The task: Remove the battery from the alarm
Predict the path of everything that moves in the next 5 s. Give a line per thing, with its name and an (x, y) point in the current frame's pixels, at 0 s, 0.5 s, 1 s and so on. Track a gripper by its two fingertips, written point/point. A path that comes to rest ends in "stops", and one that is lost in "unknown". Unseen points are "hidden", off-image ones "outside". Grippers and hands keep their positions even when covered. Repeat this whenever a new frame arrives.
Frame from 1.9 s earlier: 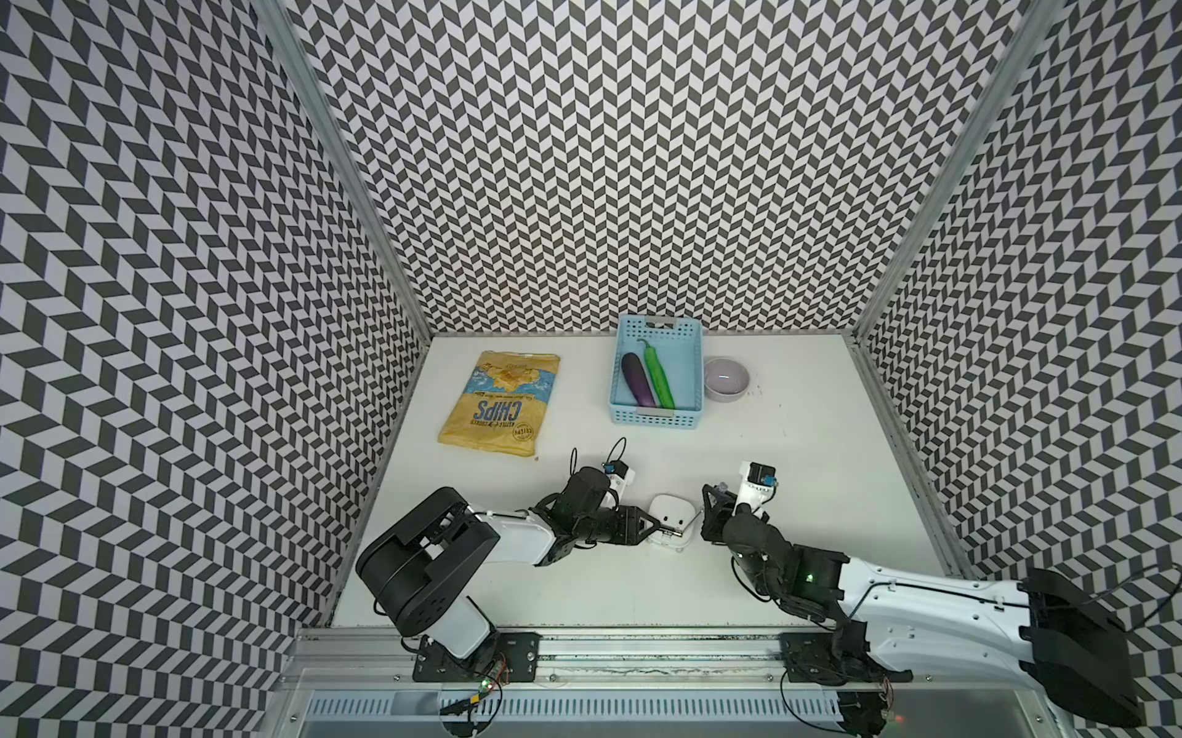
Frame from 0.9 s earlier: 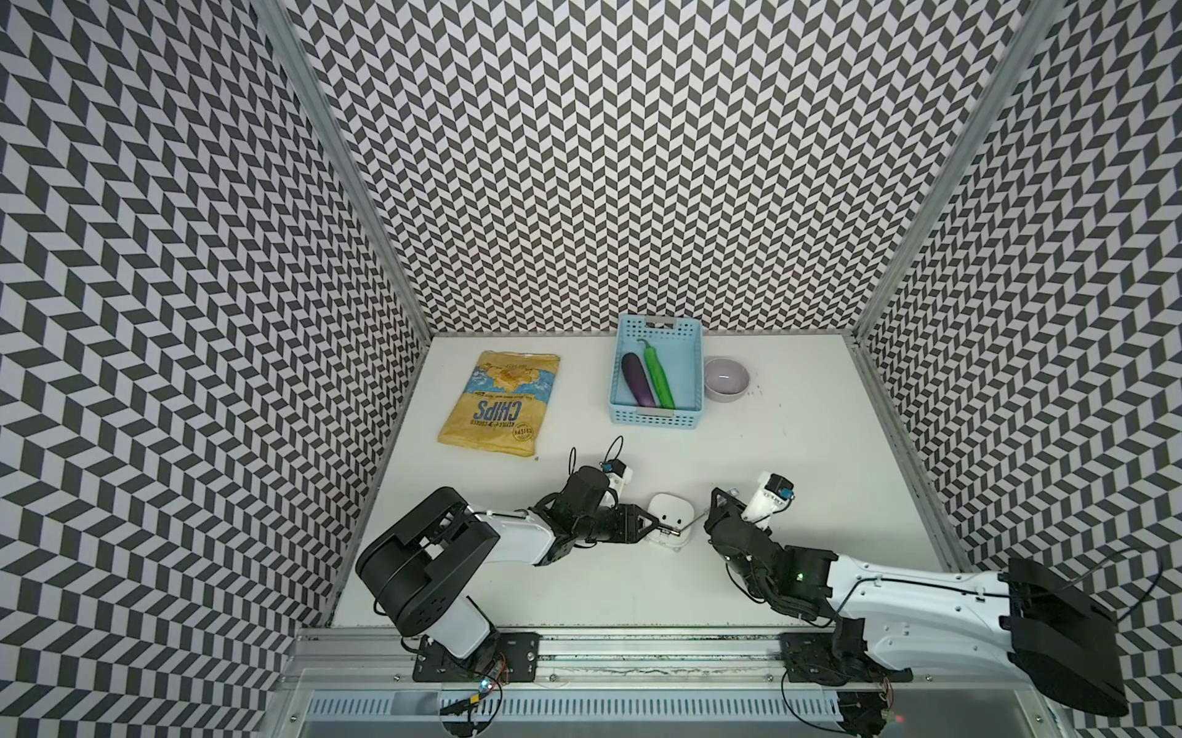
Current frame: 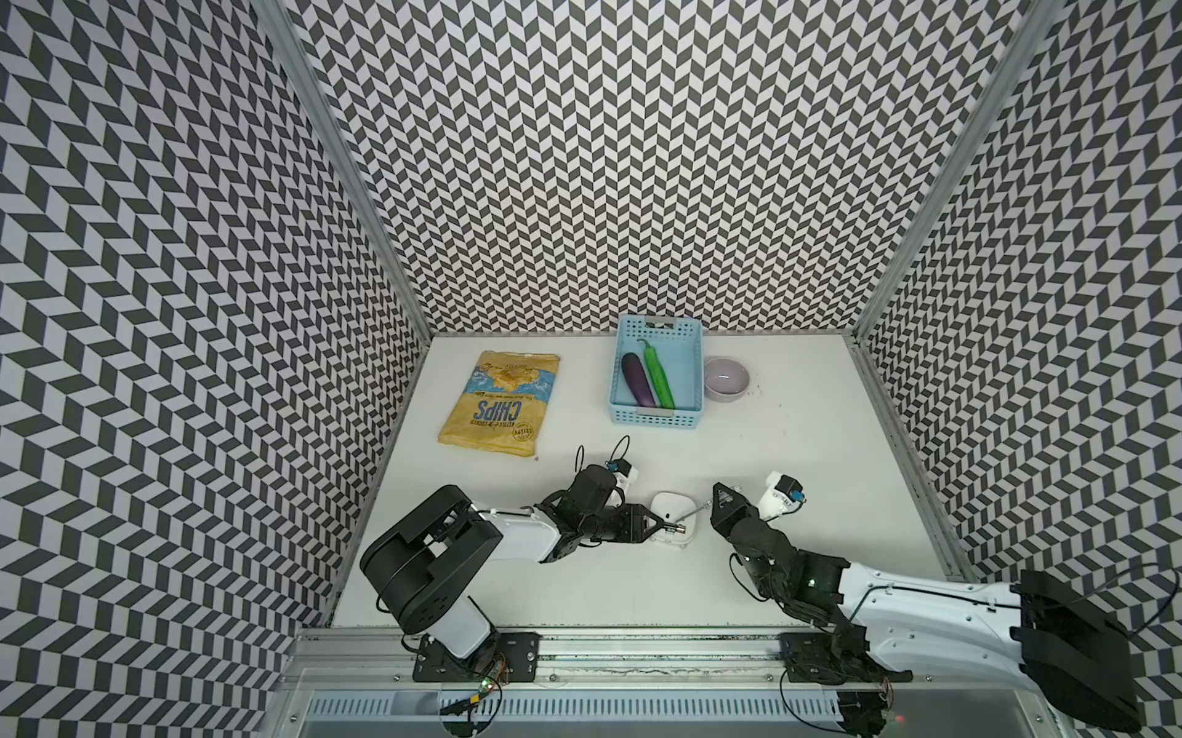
white alarm clock: (674, 518) (675, 519) (676, 520) (676, 520) (676, 520) (678, 519) (682, 517) (680, 516) (672, 513) (664, 507) (654, 501)
thin screwdriver: (709, 506) (710, 509) (712, 511) (711, 511) (713, 511) (712, 505) (711, 496) (752, 457) (733, 472) stops
robot's left gripper: (646, 526)/(661, 526) (647, 528)/(663, 528) (647, 528)/(663, 528) (647, 528)/(663, 528) (647, 527)/(662, 528) (647, 527)/(663, 527) (653, 522)/(670, 523) (651, 520)/(668, 522) (643, 517)/(659, 518) (636, 513)/(653, 514) (622, 507)/(640, 508)
robot's right gripper: (717, 485)/(722, 490) (717, 483)/(723, 487) (722, 488)/(728, 492) (720, 489)/(727, 493) (720, 490)/(726, 494) (722, 486)/(728, 490) (725, 473)/(730, 477) (752, 440)/(760, 442) (722, 451)/(738, 450) (700, 444)/(734, 435) (669, 516)/(677, 486)

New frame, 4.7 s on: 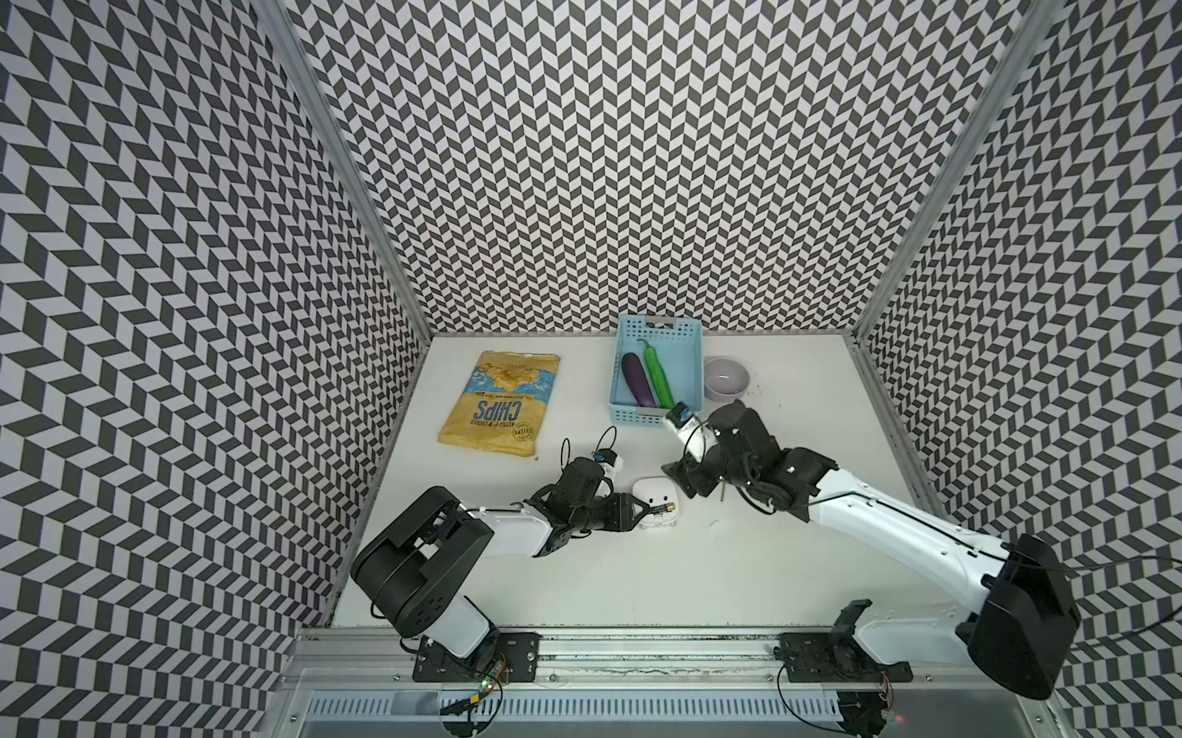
robot's left gripper: (627, 509)/(644, 509) (622, 507)/(640, 507) (622, 507)/(639, 508) (622, 507)/(639, 508) (621, 507)/(639, 507) (597, 495)/(628, 494) (592, 471)/(619, 469) (618, 462)/(638, 462) (639, 466)/(657, 467) (639, 476)/(656, 476) (623, 495)/(641, 496)
robot's right gripper: (664, 469)/(690, 440) (667, 514)/(673, 483) (662, 510)/(665, 486) (664, 517)/(665, 498) (664, 510)/(664, 503) (688, 463)/(691, 456) (700, 472)/(706, 470) (691, 479)/(709, 474) (667, 512)/(698, 498) (662, 526)/(691, 516) (670, 498)/(702, 488)

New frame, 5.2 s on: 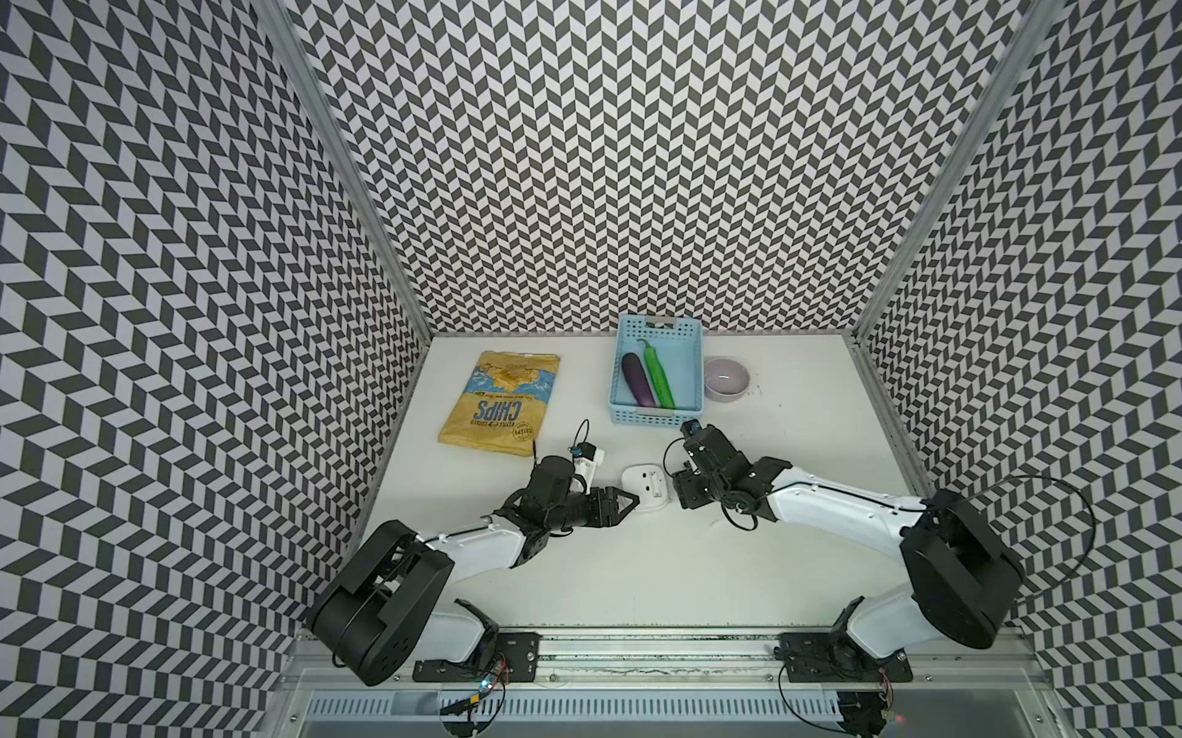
white battery cover: (711, 526) (711, 526) (711, 526) (711, 526) hidden hidden hidden hidden (705, 434) stops
robot's left gripper: (616, 500)/(636, 500) (600, 484)/(622, 482) (598, 488)/(620, 487) (598, 490)/(621, 488) (598, 492)/(620, 490) (598, 494)/(620, 492) (597, 491)/(620, 490) (601, 479)/(621, 482) (640, 452)/(664, 471) (664, 439)/(689, 460) (677, 444)/(698, 463)
robot's right gripper: (675, 484)/(705, 473) (698, 503)/(715, 495) (714, 508)/(724, 508) (697, 505)/(714, 512) (704, 510)/(719, 518) (708, 519)/(716, 524) (709, 518)/(711, 519) (696, 465)/(697, 466) (705, 438)/(705, 439) stops

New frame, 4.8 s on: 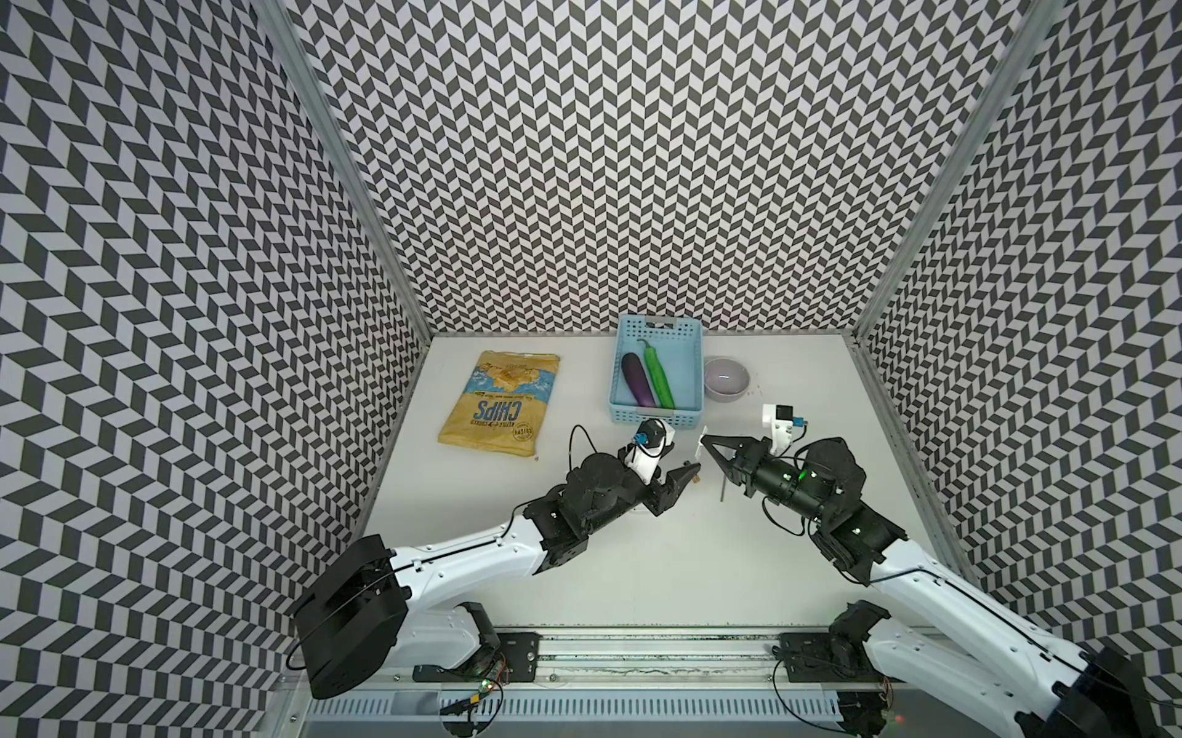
white battery cover: (700, 441) (703, 440) (704, 439) (701, 448) (691, 462) (687, 459) (687, 459) (686, 456) (685, 458) (677, 477) (666, 488)
robot's left gripper: (672, 444)/(697, 465) (691, 444)/(705, 457) (700, 444)/(703, 447) (686, 445)/(688, 447) (675, 460)/(676, 463) (675, 458)/(676, 461) (677, 460)/(678, 462) (667, 451)/(684, 478) (614, 448)/(643, 480) (650, 491)/(655, 514) (659, 495)/(661, 512)
robot's right gripper: (703, 439)/(704, 440) (704, 436)/(704, 437) (706, 438)/(706, 439) (717, 423)/(725, 441) (696, 429)/(712, 451) (691, 441)/(701, 457) (689, 447)/(693, 455) (690, 445)/(691, 447) (699, 437)/(700, 437) (678, 473)/(678, 471) (669, 481)/(668, 479)

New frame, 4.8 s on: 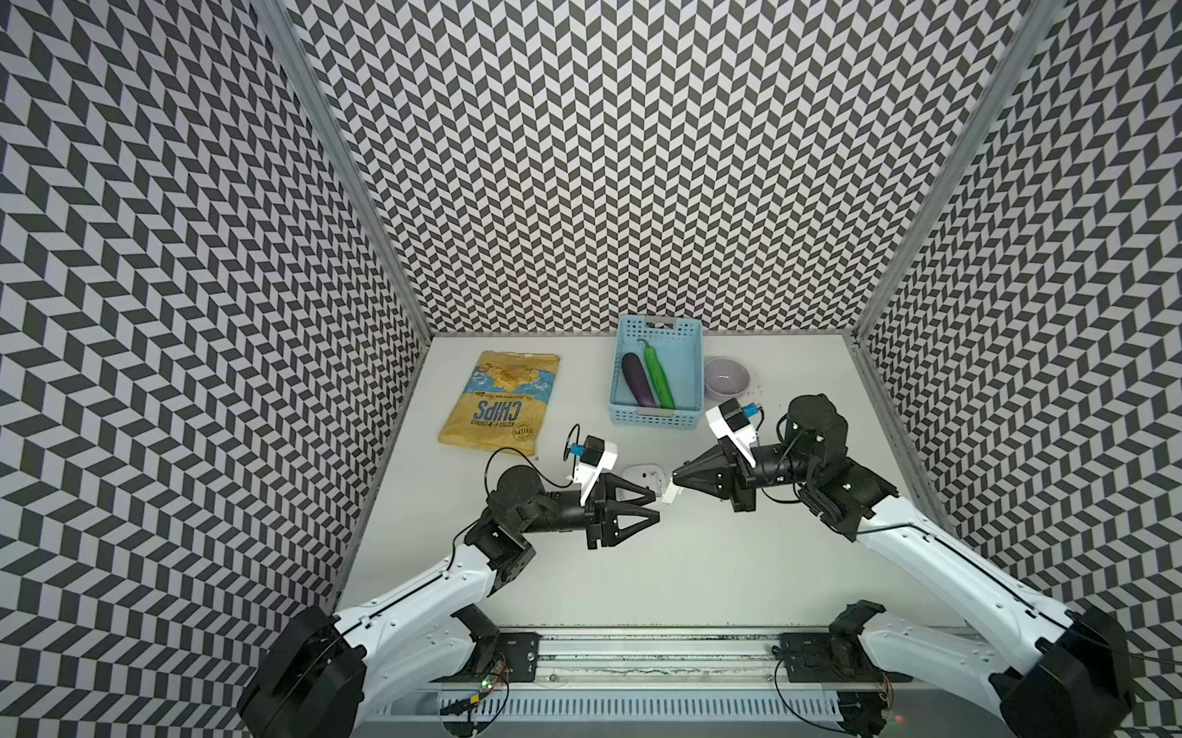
white battery cover: (670, 491) (660, 483) (649, 475) (639, 467) (637, 466) (635, 465) (645, 464) (654, 463) (665, 478) stops
robot's left gripper: (655, 495)/(658, 515) (665, 503)/(665, 507) (655, 498)/(655, 500) (646, 487)/(647, 488) (647, 486)/(647, 487) (647, 486)/(647, 487) (647, 488)/(648, 489) (612, 476)/(623, 482) (600, 500)/(612, 497) (616, 500)/(625, 497) (625, 504)/(634, 501)
robot's right gripper: (674, 480)/(674, 478) (663, 481)/(663, 479) (683, 483)/(685, 451) (661, 489)/(659, 476) (647, 476)/(646, 468) (643, 471)/(644, 467) (643, 471)/(644, 470) (659, 462)/(660, 461) (674, 480)/(676, 480) (660, 475)/(661, 475) (662, 481)/(663, 481)

